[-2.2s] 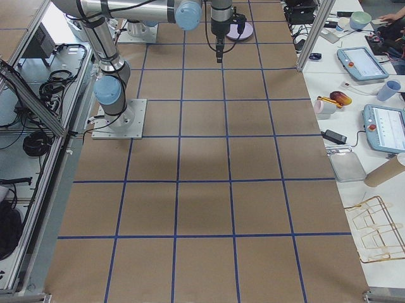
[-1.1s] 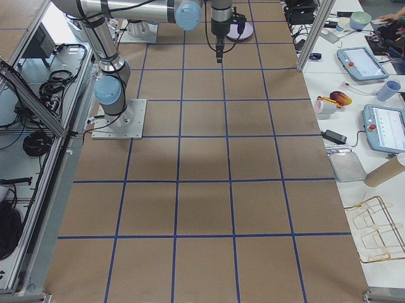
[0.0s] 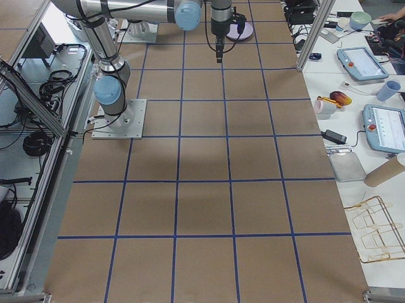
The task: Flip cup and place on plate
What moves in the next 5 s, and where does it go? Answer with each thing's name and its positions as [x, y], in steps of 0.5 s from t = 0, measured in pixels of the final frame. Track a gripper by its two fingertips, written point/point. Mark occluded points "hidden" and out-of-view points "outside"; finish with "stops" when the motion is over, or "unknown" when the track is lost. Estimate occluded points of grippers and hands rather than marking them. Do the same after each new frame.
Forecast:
robot's left gripper: outside outside outside [211, 0]/outside [211, 2]/outside [212, 4]/outside [212, 4]/outside [213, 3]/[213, 2] [213, 1]/[213, 1] outside outside

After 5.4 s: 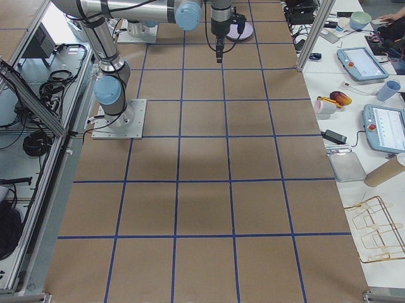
light blue cup: hidden hidden hidden hidden [242, 6] [244, 11] [244, 16] [240, 22] [236, 29] stops
robot's left gripper: outside outside outside [232, 2]/[232, 2] [235, 11]/[235, 11] [236, 17]/[236, 17] [235, 22]/[235, 22] [233, 27]/[233, 27] [232, 29]/[231, 29] [231, 29]/[231, 30] [232, 26]/[229, 32]

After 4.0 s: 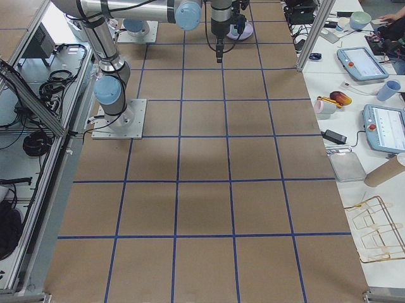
robot's left gripper: [232, 29]/[231, 29] [231, 30]/[231, 30] [232, 25]/[229, 32] [233, 21]/[230, 29] [234, 12]/[232, 19] outside/[228, 4] outside outside outside outside outside

